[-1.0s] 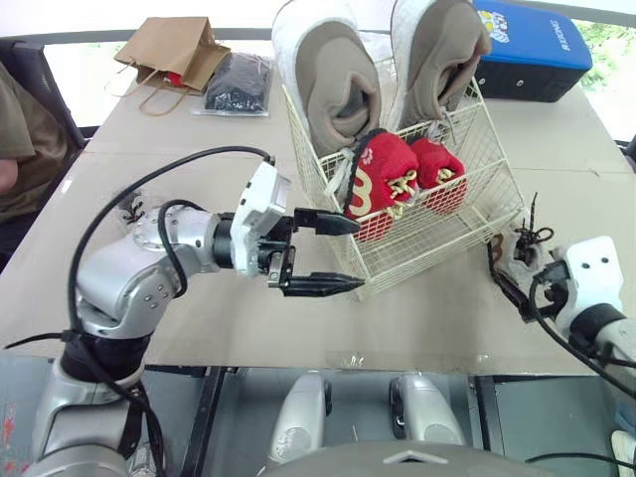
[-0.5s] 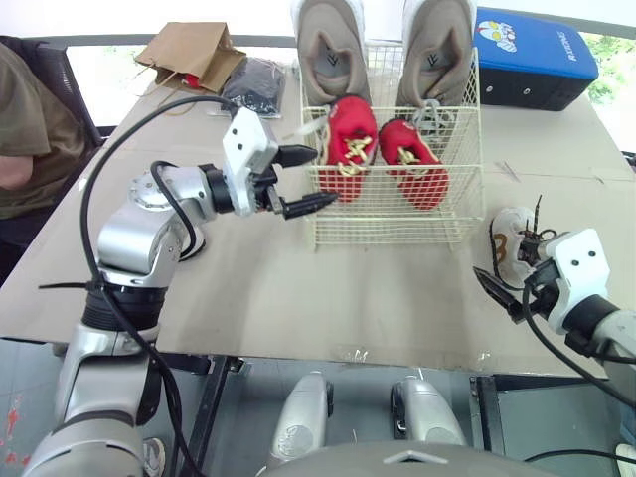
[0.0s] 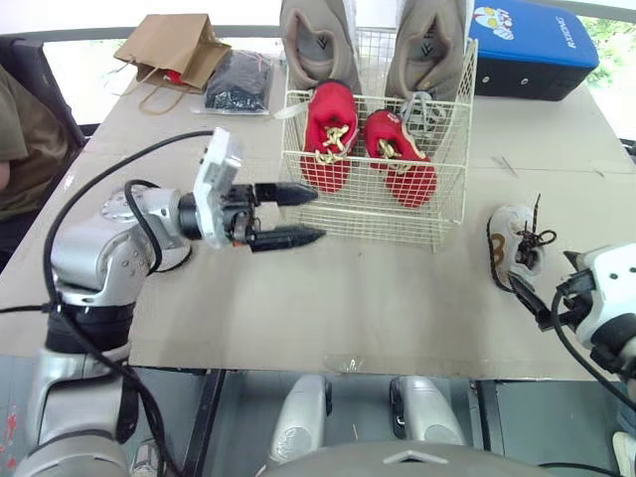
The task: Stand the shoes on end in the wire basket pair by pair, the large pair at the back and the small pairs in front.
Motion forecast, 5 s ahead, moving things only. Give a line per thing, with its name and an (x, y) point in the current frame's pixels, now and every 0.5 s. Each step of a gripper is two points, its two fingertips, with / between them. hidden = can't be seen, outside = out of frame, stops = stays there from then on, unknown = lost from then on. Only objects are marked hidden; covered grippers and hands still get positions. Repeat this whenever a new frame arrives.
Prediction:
small white shoe with brown laces: (516, 248) (518, 250) (490, 267) (442, 264) (444, 185) (446, 77) (431, 92) (436, 135) (436, 170) (419, 177) (403, 183)
left gripper: (319, 194)/(326, 233) (368, 216)/(373, 266) (393, 211)/(401, 256) (402, 219)/(409, 251) (393, 182)/(406, 199) (387, 107)/(402, 120) (368, 127)/(384, 144) (355, 180)/(369, 206) (325, 221)/(336, 251) (227, 211)/(235, 228) (128, 202)/(134, 206)
right gripper: (508, 273)/(563, 251) (504, 270)/(544, 253) (489, 282)/(505, 260) (465, 287)/(471, 253) (454, 228)/(463, 183) (423, 143)/(446, 126) (414, 127)/(429, 113) (429, 166)/(445, 145) (435, 200)/(452, 170) (406, 218)/(424, 165) (377, 235)/(396, 160)

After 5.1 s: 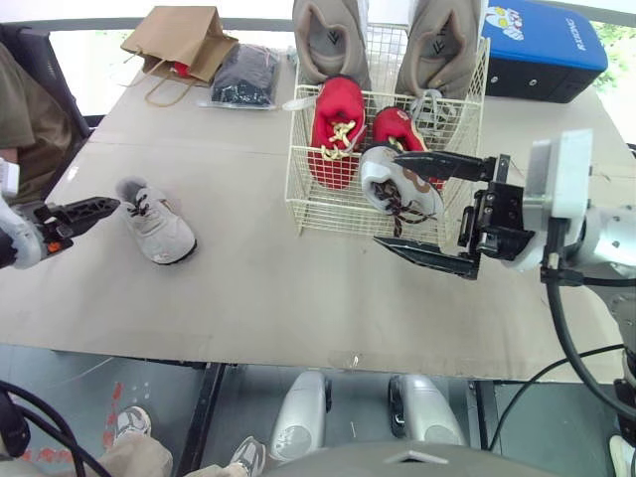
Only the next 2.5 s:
small white shoe with brown laces: (153, 225) (174, 144) (232, 84) (314, 114) (338, 171) (333, 180)
left gripper: (115, 201)/(120, 203) (160, 132)/(169, 138) (208, 73)/(222, 79) (283, 105)/(302, 114) (310, 169)/(326, 194) (305, 184)/(327, 217)
right gripper: (374, 237)/(393, 159) (379, 245)/(399, 175) (403, 236)/(429, 176) (425, 222)/(458, 165) (431, 229)/(465, 174) (431, 235)/(465, 181)

